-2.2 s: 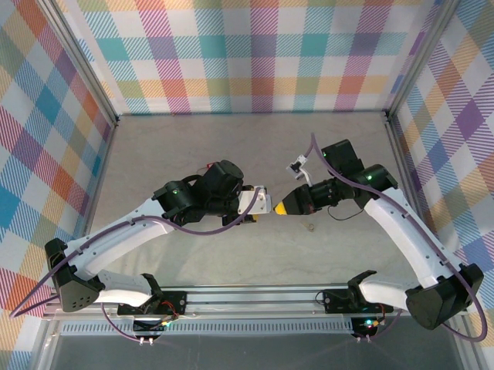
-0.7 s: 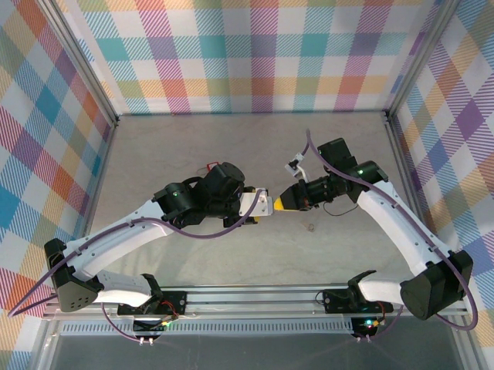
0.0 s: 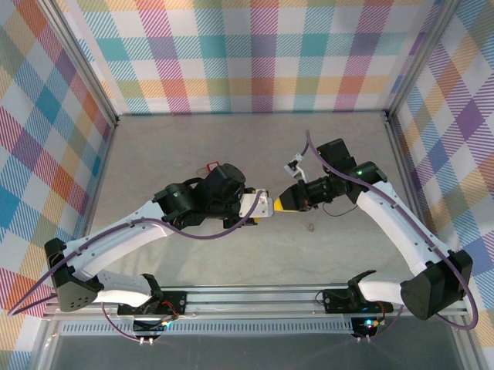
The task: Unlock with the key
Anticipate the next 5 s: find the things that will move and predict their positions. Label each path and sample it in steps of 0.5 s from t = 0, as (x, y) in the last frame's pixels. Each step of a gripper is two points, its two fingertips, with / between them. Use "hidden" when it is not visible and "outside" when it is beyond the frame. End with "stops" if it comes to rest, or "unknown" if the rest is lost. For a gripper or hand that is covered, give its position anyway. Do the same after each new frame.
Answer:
silver key: (273, 210) hidden hidden (272, 208) hidden hidden (281, 199) (286, 188) (287, 180) (285, 181) (284, 183)
robot's left gripper: (257, 201)/(258, 216) (256, 205)/(257, 219) (251, 201)/(253, 215) (256, 204)/(258, 218) (260, 207)/(262, 221) (264, 208)/(266, 222) (266, 184)/(272, 197) (269, 187)/(277, 199) (276, 187)/(284, 199) stops
robot's right gripper: (274, 208)/(275, 208) (272, 211)/(273, 211) (267, 206)/(267, 206) (271, 208)/(272, 208) (273, 207)/(273, 207) (269, 204)/(269, 204) (275, 205)/(276, 205) (293, 178)/(293, 178) (291, 170)/(291, 170) (285, 176)/(286, 176) (284, 178)/(284, 178)

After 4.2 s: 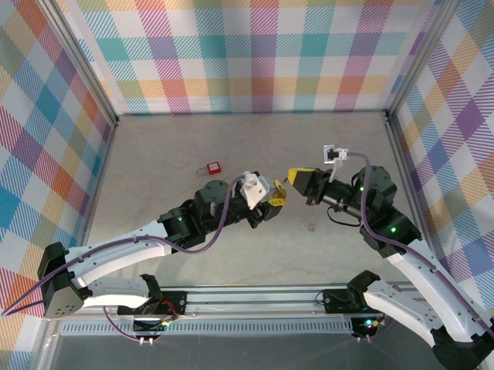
large brass padlock: (278, 190) (278, 191) (278, 191) (278, 191) (278, 193) (276, 194) (274, 200) (278, 202) hidden hidden hidden
robot's left gripper: (276, 187)/(284, 199) (275, 186)/(283, 198) (275, 187)/(283, 199) (276, 187)/(284, 199) (274, 185)/(283, 197) (272, 186)/(281, 196) (268, 191)/(277, 202) (271, 194)/(278, 206) (256, 203)/(262, 216) (258, 204)/(263, 217) (259, 206)/(264, 219)
robot's right gripper: (288, 172)/(289, 172) (285, 178)/(285, 177) (285, 178)/(285, 178) (284, 177)/(285, 177) (281, 178)/(282, 177) (280, 182)/(280, 182) (274, 192)/(274, 192) (282, 193)/(289, 192) (280, 201)/(284, 202) (271, 210)/(274, 212) (269, 209)/(271, 210)

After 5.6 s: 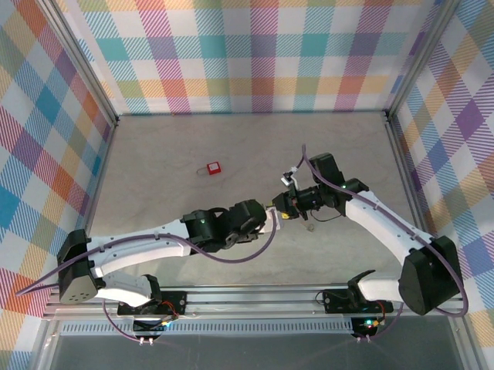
large brass padlock: (266, 209) (257, 207) (260, 207) (264, 207) (261, 195) (259, 202) (260, 215) (260, 220) (261, 219) hidden hidden
silver key: hidden hidden hidden hidden (272, 190) (269, 194) hidden hidden (248, 221) stops
robot's left gripper: (256, 207)/(260, 220) (264, 211)/(264, 211) (257, 210)/(257, 210) (234, 181)/(247, 189) (243, 195)/(254, 187) (252, 192)/(257, 181) (249, 208)/(255, 197) (244, 217)/(254, 207) (252, 204)/(271, 209) (251, 210)/(264, 228) (253, 212)/(260, 228)
robot's right gripper: (267, 212)/(267, 213) (265, 209)/(266, 209) (267, 211)/(267, 211) (273, 212)/(273, 212) (273, 192)/(274, 192) (268, 190)/(269, 190) (267, 205)/(267, 205) (270, 216)/(276, 217) (277, 220)/(296, 226) (283, 211)/(304, 218) (285, 211)/(306, 218)

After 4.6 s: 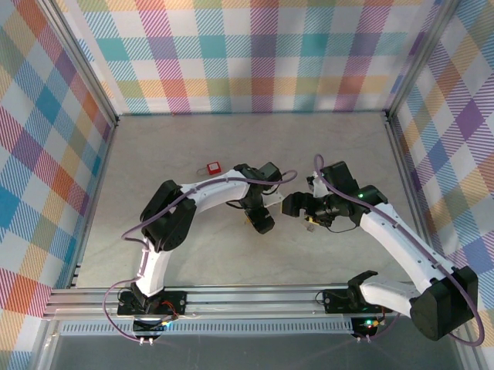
large brass padlock: hidden hidden hidden hidden (262, 184) (262, 184) (261, 186) (261, 190) (260, 194) (261, 196) (263, 200)
silver key: (247, 222) (245, 224) (244, 226) (254, 205) (269, 189) (269, 190) hidden hidden hidden hidden hidden
robot's left gripper: (252, 211)/(264, 229) (253, 213)/(259, 226) (252, 215)/(259, 223) (254, 187)/(262, 184) (267, 182)/(273, 176) (266, 181)/(272, 175) (264, 183)/(271, 177) (263, 178)/(269, 173) (257, 196)/(267, 198) (256, 201)/(266, 206) (261, 206)/(269, 212)
robot's right gripper: (283, 211)/(304, 218) (286, 211)/(307, 218) (286, 209)/(307, 216) (276, 213)/(290, 216) (268, 201)/(276, 202) (269, 191)/(273, 192) (269, 188)/(270, 189) (268, 182)/(271, 185) (281, 169)/(288, 172) (265, 190)/(272, 193) (270, 193)/(271, 193)

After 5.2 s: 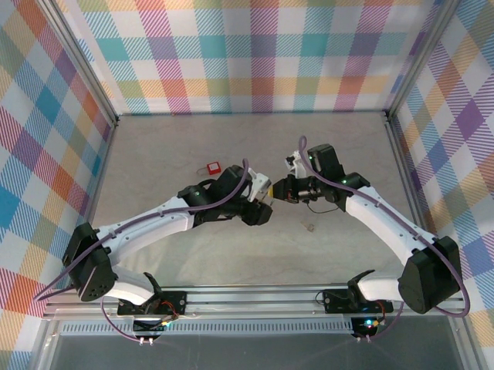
large brass padlock: (264, 202) (265, 204) (240, 208) (218, 216) (216, 225) (223, 222) (225, 221) (225, 221) (225, 221) (226, 222) (229, 223)
silver key: hidden (259, 216) (234, 220) (213, 229) (210, 238) (219, 236) stops
robot's left gripper: (258, 205)/(269, 212) (223, 184)/(247, 189) (188, 192)/(215, 186) (164, 197)/(193, 188) (167, 198)/(197, 190) (174, 203)/(203, 197) (183, 204)/(211, 198) (211, 192)/(237, 185) (213, 214)/(215, 213) (216, 219)/(216, 219) (221, 219)/(222, 219)
robot's right gripper: (271, 194)/(271, 194) (273, 196)/(274, 196) (250, 202)/(250, 202) (213, 205)/(214, 205) (226, 218)/(227, 218) (230, 211)/(233, 212) (236, 203)/(245, 206) (259, 186)/(269, 187) (244, 208)/(244, 208) (230, 213)/(230, 213) (233, 215)/(233, 215)

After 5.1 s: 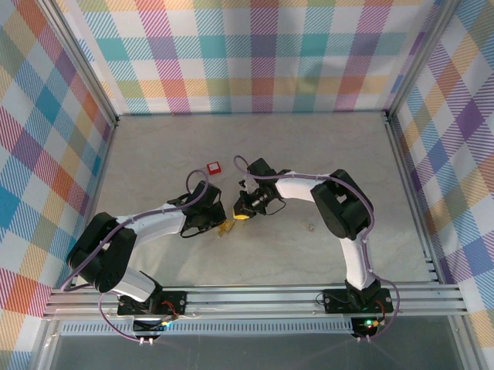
small brass padlock with key: (309, 226) (309, 226) hidden hidden hidden hidden hidden (276, 193) (274, 196) (274, 196) (275, 184)
robot's left gripper: (222, 219)/(222, 219) (211, 197)/(231, 187) (237, 173)/(258, 171) (239, 183)/(261, 182) (241, 189)/(263, 187) (252, 194)/(270, 184) (262, 195)/(273, 181) (268, 196)/(274, 188) (272, 192)/(272, 192) (271, 191)/(271, 191) (274, 179)/(274, 179)
robot's right gripper: (234, 217)/(235, 217) (247, 196)/(259, 199) (308, 227)/(322, 233) (310, 228)/(318, 231) (313, 224)/(313, 225) (301, 208)/(302, 208) (285, 197)/(285, 197) (280, 196)/(280, 196) (278, 198)/(278, 198) (274, 184)/(284, 192) (275, 176)/(279, 185)

